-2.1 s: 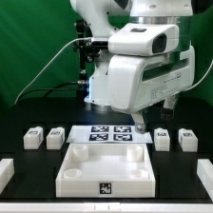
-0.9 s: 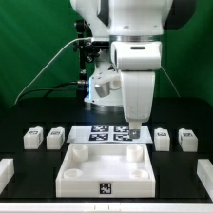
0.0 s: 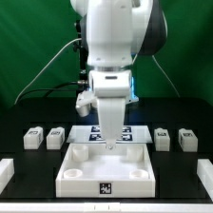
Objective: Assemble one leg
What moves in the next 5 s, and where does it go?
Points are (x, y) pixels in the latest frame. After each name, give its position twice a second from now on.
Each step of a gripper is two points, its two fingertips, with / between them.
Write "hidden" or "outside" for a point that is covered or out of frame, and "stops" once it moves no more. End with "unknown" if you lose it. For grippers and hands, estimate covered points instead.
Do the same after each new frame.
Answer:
white square tabletop: (106, 170) (106, 170) (108, 168) (125, 174) (148, 181) (162, 185) stops
gripper: (108, 152)/(107, 139) (105, 152)/(105, 146) (104, 150)/(104, 148) (106, 150)/(106, 149) (145, 163)/(144, 161) (152, 165)/(151, 163) (152, 172)/(149, 157) (152, 173)/(148, 157) (153, 150)/(164, 138) (168, 141)/(188, 132) (168, 141)/(188, 132)

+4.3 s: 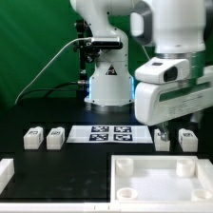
white table leg: (188, 140) (188, 140) (188, 140) (188, 140) (188, 140) (188, 140) (188, 140) (190, 140) (192, 140) (191, 120) (189, 102)
gripper: (168, 141)/(188, 132) (168, 141)/(188, 132) (168, 140)/(193, 133) (185, 135)/outside (179, 132)/(210, 131) (178, 131)/(209, 131) (179, 137)/(209, 138) (182, 139)/(203, 139) (186, 139)/(199, 139) (184, 126)/(198, 126) (177, 93)/(193, 91)

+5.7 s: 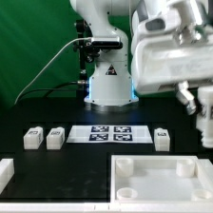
white table leg: (208, 116) (206, 126) (203, 150) (201, 166) (204, 168) (204, 171) (204, 173) stops
gripper: (201, 106)/outside (197, 122)/outside (194, 148)/(211, 145) (190, 162)/(209, 160) (191, 164)/(209, 161) (193, 170)/(211, 167) (189, 171)/outside (182, 174)/outside (181, 176)/outside (180, 161)/outside (188, 164)/outside

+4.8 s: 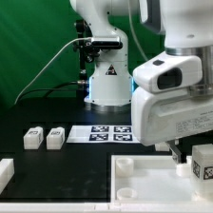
white table leg: (204, 173) (204, 173) (204, 173) (204, 173) (207, 174) (208, 174) (208, 174) (207, 174) stops
gripper: (186, 162)/outside (188, 165)/outside (198, 162)/outside (196, 156)/outside (207, 155)/outside (205, 154)/outside (191, 158)/outside (185, 167)/outside (196, 164)/outside (206, 165)/(206, 174) (191, 161)/outside

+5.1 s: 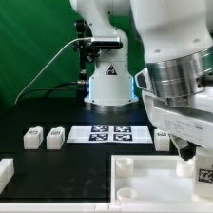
gripper: (188, 161)/outside (184, 169)/outside (197, 165)/outside (208, 166)/(211, 174) (201, 162)/outside (188, 165)/outside (186, 170)/outside (195, 168)/outside (202, 167)/(204, 175) (200, 162)/(211, 180) (186, 165)/outside

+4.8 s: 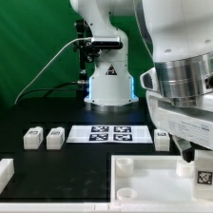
white square tabletop: (162, 185) (162, 185) (162, 185) (162, 184) (162, 185) (162, 185) (162, 185) (162, 185) (161, 180) (159, 177) (159, 184)
white table leg: (205, 176) (205, 176) (203, 176) (205, 177) (204, 177) (204, 177) (204, 177) (204, 177) (204, 177) (203, 176) (200, 176)
gripper: (191, 162)/outside (179, 171)/outside (193, 169)/(211, 173) (203, 167)/(205, 177) (206, 164)/(206, 181) (200, 156)/outside (184, 169)/outside (196, 167)/outside (200, 165)/(204, 175) (203, 163)/(199, 175) outside/(211, 171)

